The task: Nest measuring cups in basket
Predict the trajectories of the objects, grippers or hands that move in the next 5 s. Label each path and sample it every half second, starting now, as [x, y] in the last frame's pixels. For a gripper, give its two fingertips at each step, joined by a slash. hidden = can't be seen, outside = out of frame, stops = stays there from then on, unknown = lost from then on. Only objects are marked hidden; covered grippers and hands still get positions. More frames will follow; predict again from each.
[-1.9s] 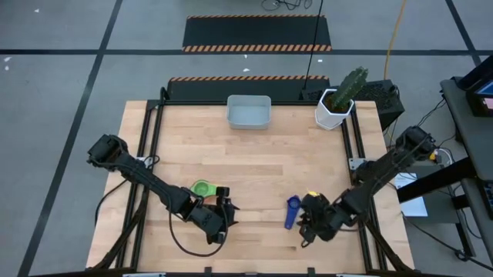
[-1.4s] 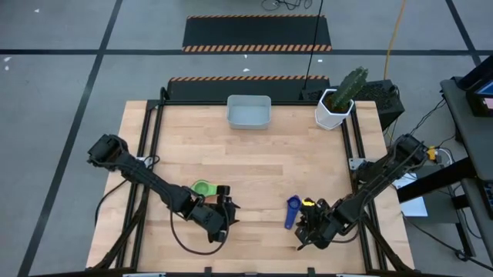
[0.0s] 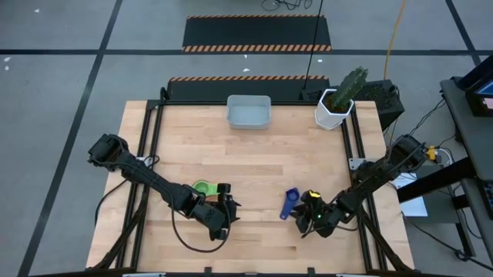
blue measuring cup: [290, 202] [290, 202] [290, 202] [295, 199] [301, 196] [302, 197] [302, 197] [304, 195] [306, 195] [303, 195] [283, 190]
robot's left gripper: [241, 205]/[240, 217] [241, 204]/[240, 216] [241, 204]/[240, 216] [241, 204]/[240, 216] [241, 205]/[240, 217] [241, 205]/[240, 217] [242, 205]/[241, 217] [242, 205]/[241, 217] [243, 205]/[242, 217] [246, 199]/[245, 211] [228, 178]/[229, 189]
robot's right gripper: [291, 210]/[294, 205] [293, 206]/[297, 202] [283, 205]/[286, 200] [277, 211]/[281, 205] [291, 210]/[295, 204] [303, 208]/[309, 203] [301, 208]/[309, 202] [306, 205]/[313, 199] [312, 202]/[317, 197] [308, 205]/[312, 200] [290, 200]/[293, 194]

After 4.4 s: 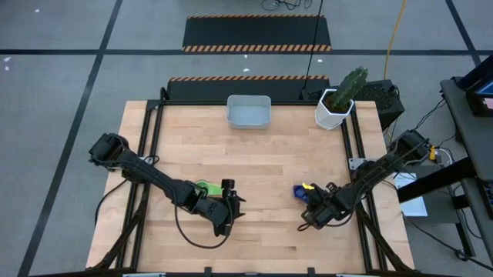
blue measuring cup: [306, 195] [289, 193] [261, 180] [232, 176] [214, 184] [208, 188] stops
robot's left gripper: [246, 201]/[245, 213] [233, 181]/[234, 193] [207, 166]/[210, 177] [194, 160]/[198, 171] [189, 161]/[194, 173] [190, 162]/[194, 173] [190, 163]/[195, 174] [190, 163]/[195, 174] [193, 169]/[198, 180] [208, 185]/[210, 198] [216, 184]/[218, 202]
robot's right gripper: [309, 204]/[313, 199] [294, 202]/[298, 197] [268, 186]/[271, 179] [241, 182]/[243, 175] [216, 192]/[216, 185] [217, 192]/[216, 185] [215, 193]/[215, 186] [215, 194]/[216, 185] [217, 195]/[217, 185] [231, 200]/[231, 189] [252, 202]/[252, 192]

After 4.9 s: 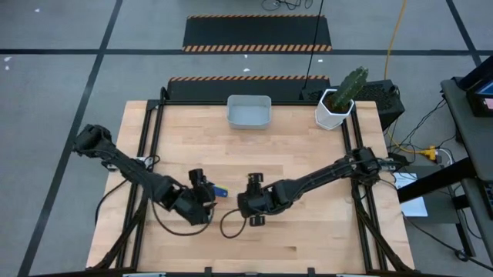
robot's left gripper: [214, 184]/[216, 202] [226, 186]/[225, 203] [225, 184]/[225, 197] [220, 181]/[221, 193] [200, 181]/[203, 194] [184, 194]/[188, 206] [180, 194]/[184, 205] [187, 194]/[191, 205] [192, 189]/[196, 199] [193, 186]/[198, 197] [196, 187]/[200, 197]
robot's right gripper: [246, 203]/[245, 193] [262, 202]/[263, 192] [268, 200]/[268, 190] [264, 200]/[265, 189] [255, 197]/[256, 186] [228, 200]/[227, 188] [216, 195]/[215, 179] [217, 196]/[215, 181] [217, 193]/[216, 182] [219, 194]/[217, 185] [221, 195]/[219, 184]

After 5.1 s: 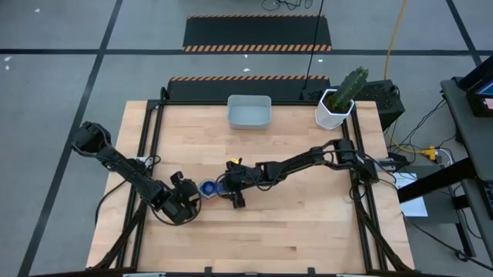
robot's left gripper: [196, 187]/[201, 198] [197, 185]/[201, 196] [200, 185]/[204, 196] [196, 182]/[199, 193] [193, 181]/[197, 192] [197, 182]/[200, 193] [197, 181]/[201, 192] [197, 181]/[201, 192] [197, 180]/[201, 191] [191, 177]/[195, 187] [188, 173]/[193, 183]

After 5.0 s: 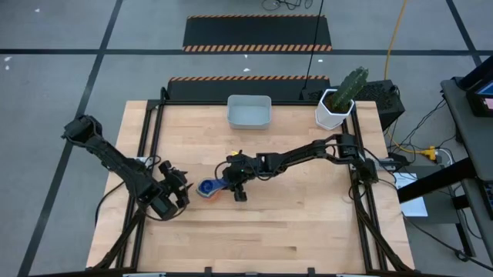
blue measuring cup: [213, 185] [216, 175] [218, 176] [220, 176] [223, 177] [222, 179] [219, 179] [220, 179] [220, 178] [220, 177] [221, 174]
stack of multicolored measuring cups: [212, 188] [216, 179] [218, 179] [218, 179] [219, 181] [218, 182] [217, 182] [218, 181] stops
robot's right gripper: [221, 190]/[220, 184] [225, 181]/[224, 175] [227, 181]/[226, 174] [227, 183]/[225, 171] [227, 183]/[225, 174] [227, 185]/[226, 174] [224, 186]/[223, 172] [226, 186]/[224, 173] [225, 185]/[224, 175] [226, 184]/[225, 176] [226, 181]/[225, 173]

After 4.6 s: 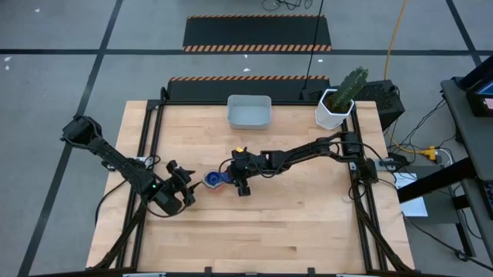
blue measuring cup: [220, 177] [221, 173] [221, 169] [221, 168] [222, 168] [224, 162] [227, 154] [229, 149] [228, 146] [228, 137] [232, 118]
stack of multicolored measuring cups: [218, 180] [218, 177] [218, 174] [219, 173] [219, 172] [222, 167] [225, 161] [226, 157] [226, 153] [226, 144] [230, 125]
robot's left gripper: [196, 172]/[201, 182] [196, 169]/[202, 179] [196, 166]/[201, 176] [197, 171]/[201, 179] [203, 171]/[204, 175] [207, 165]/[208, 170] [209, 157]/[211, 162] [210, 154]/[212, 158] [209, 152]/[211, 156] [208, 146]/[210, 151] [204, 144]/[207, 149]
robot's right gripper: [226, 183]/[225, 176] [226, 179]/[225, 172] [227, 174]/[226, 167] [228, 174]/[227, 166] [228, 173]/[227, 166] [229, 166]/[228, 159] [231, 159]/[230, 155] [231, 153]/[231, 152] [231, 149]/[231, 148] [232, 137]/[232, 136] [236, 120]/[236, 120]

